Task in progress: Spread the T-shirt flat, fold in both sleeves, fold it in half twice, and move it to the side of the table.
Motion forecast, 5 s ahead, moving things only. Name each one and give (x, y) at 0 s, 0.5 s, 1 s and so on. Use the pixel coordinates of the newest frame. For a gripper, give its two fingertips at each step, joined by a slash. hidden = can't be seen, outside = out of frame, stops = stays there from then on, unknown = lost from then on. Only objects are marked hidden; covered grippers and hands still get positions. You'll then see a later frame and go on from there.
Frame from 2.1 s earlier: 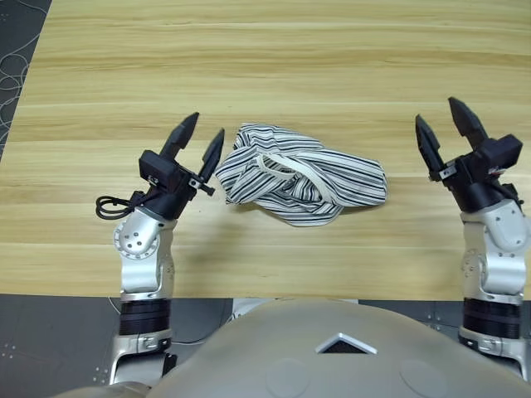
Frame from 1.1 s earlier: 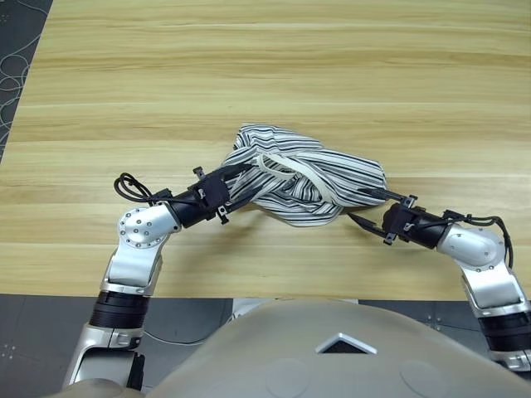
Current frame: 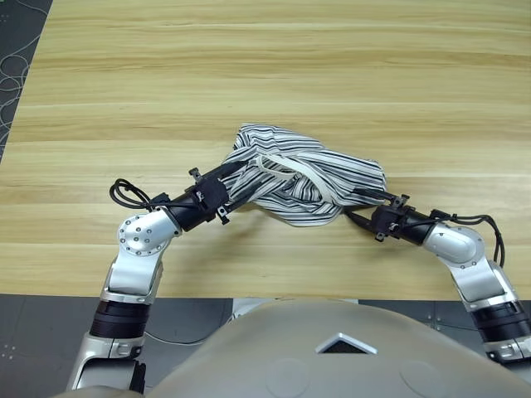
black and white striped T-shirt: (296, 174) (296, 174) (296, 174) (296, 174) (296, 173) (297, 170) (314, 120) (336, 58) (317, 112) (270, 195) (273, 181)
left gripper: (248, 162)/(262, 182) (249, 161)/(261, 179) (249, 161)/(260, 175) (250, 161)/(259, 172) (253, 166)/(259, 171) (242, 146)/(248, 152) (182, 85)/(189, 89) (110, 14)/(118, 15) (77, 17)/(81, 31) (202, 136)/(201, 142) (216, 79)/(218, 84)
right gripper: (343, 209)/(353, 191) (346, 205)/(353, 191) (349, 201)/(353, 191) (353, 197)/(353, 191) (355, 193)/(355, 187) (377, 166)/(377, 159) outside outside outside (426, 104)/(429, 99) (408, 32)/(412, 27)

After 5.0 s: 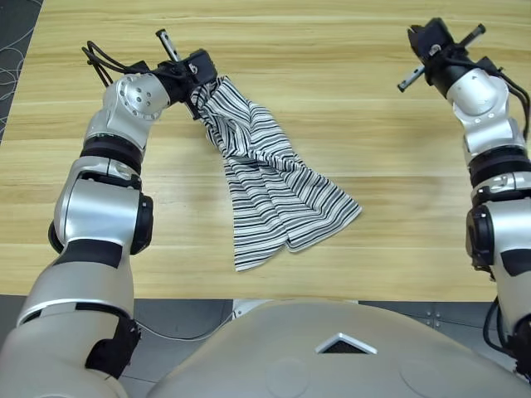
black and white striped T-shirt: (273, 181) (273, 181) (273, 180) (273, 180) (273, 179) (273, 179) (273, 179) (273, 179) (281, 170) (301, 148) (319, 137)
left gripper: (216, 79)/(218, 84) (216, 76)/(219, 81) (223, 75)/(227, 80) (226, 74)/(229, 78) (229, 73)/(232, 77) (232, 72)/(235, 76) (234, 72)/(237, 77) (235, 73)/(239, 77) (236, 73)/(239, 77) (234, 71)/(237, 75) (230, 71)/(233, 75)
right gripper: (408, 32)/(412, 27) (241, 109)/(246, 104) (226, 115)/(236, 99) (230, 118)/(242, 103) (235, 122)/(247, 108) (240, 118)/(252, 106) (238, 121)/(249, 111) (234, 136)/(241, 129) (269, 126)/(273, 120) (338, 107)/(345, 97) (385, 98)/(393, 87)

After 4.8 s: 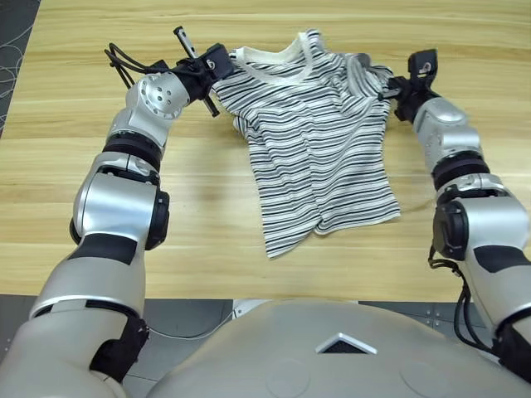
black and white striped T-shirt: (314, 135) (326, 139) (305, 132) (293, 126) (312, 122) (332, 118) (366, 119) (422, 125) stops
left gripper: (232, 70)/(236, 74) (227, 73)/(230, 77) (204, 56)/(209, 60) (182, 40)/(189, 43) (165, 26)/(175, 28) (147, 12)/(162, 14) (137, 3)/(155, 4) (141, 1)/(158, 2) (280, 100)/(286, 110) (345, 143)/(347, 154) (361, 150)/(363, 156)
right gripper: (380, 95)/(388, 83) (392, 102)/(401, 93) (347, 82)/(359, 73) (318, 69)/(332, 59) (350, 80)/(361, 71) (382, 92)/(389, 84) (424, 100)/(431, 92) (483, 104)/(491, 95) outside outside (397, 0)/(410, 0)

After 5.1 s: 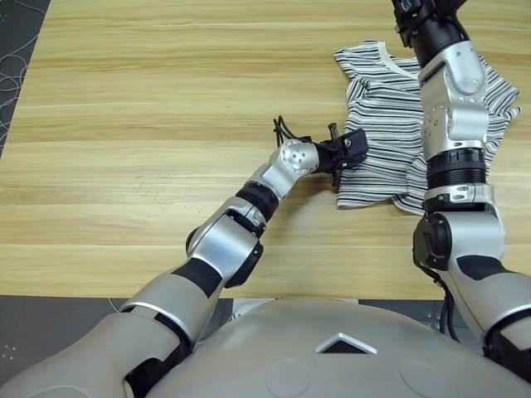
black and white striped T-shirt: (420, 124) (365, 129) (331, 170) (340, 158) (356, 149) (355, 148) (351, 147) (343, 148) (326, 155) (328, 148) (329, 142)
left gripper: (364, 151)/(366, 157) (279, 138)/(282, 150) (264, 209)/(265, 221) (265, 172)/(270, 183) (265, 182)/(270, 193) outside (278, 67)/(287, 79) (290, 76)/(299, 86) (274, 93)/(283, 100) (259, 94)/(270, 100) (245, 95)/(257, 100)
right gripper: (397, 0)/(410, 0) (428, 0)/(441, 0) (407, 38)/(424, 36) (372, 112)/(386, 109) (393, 104)/(409, 101) (382, 106)/(400, 101) (373, 107)/(391, 101) (358, 113)/(375, 105) (341, 116)/(357, 107) (372, 114)/(387, 108) (402, 112)/(418, 108)

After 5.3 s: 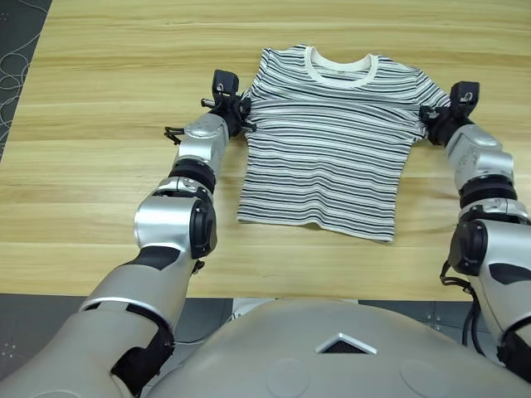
black and white striped T-shirt: (330, 138) (319, 133) (300, 124) (304, 129) (305, 129) (305, 129) (305, 165) (299, 192) (331, 185) (346, 180) (343, 181)
left gripper: (236, 96)/(250, 99) (213, 91)/(222, 93) (211, 37)/(220, 36) (225, 88)/(241, 91) (252, 117)/(264, 123) (279, 147)/(288, 154) (282, 206)/(290, 216) (285, 177)/(295, 185) (268, 120)/(279, 124) (259, 68)/(271, 73) (261, 66)/(274, 71)
right gripper: (421, 110)/(436, 109) (418, 111)/(433, 110) (394, 112)/(411, 109) (394, 89)/(412, 85) (413, 50)/(431, 48) (431, 10)/(451, 11) (428, 1)/(447, 1) (349, 80)/(365, 76) (371, 120)/(387, 117) (380, 133)/(398, 129) (370, 133)/(389, 129)

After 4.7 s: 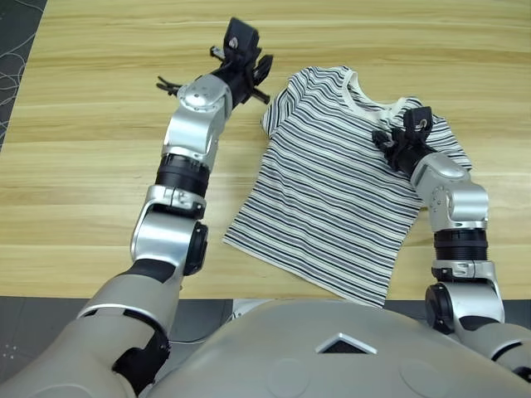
black and white striped T-shirt: (344, 181) (343, 181) (343, 181) (340, 180) (329, 177) (318, 175) (318, 175) (318, 175) (314, 172) (282, 143) (284, 143)
left gripper: (259, 50)/(272, 56) (263, 76)/(275, 82) (269, 83)/(280, 89) (269, 97)/(275, 103) (248, 96)/(253, 101) (223, 93)/(230, 97) (233, 88)/(244, 92) (295, 84)/(306, 90) (290, 109)/(300, 114) (236, 95)/(247, 97) (233, 0)/(251, 0)
right gripper: (373, 134)/(392, 129) (368, 133)/(387, 129) (366, 133)/(385, 129) (363, 133)/(381, 129) (360, 133)/(377, 128) (393, 79)/(410, 76) (445, 0)/(463, 0) outside outside outside outside

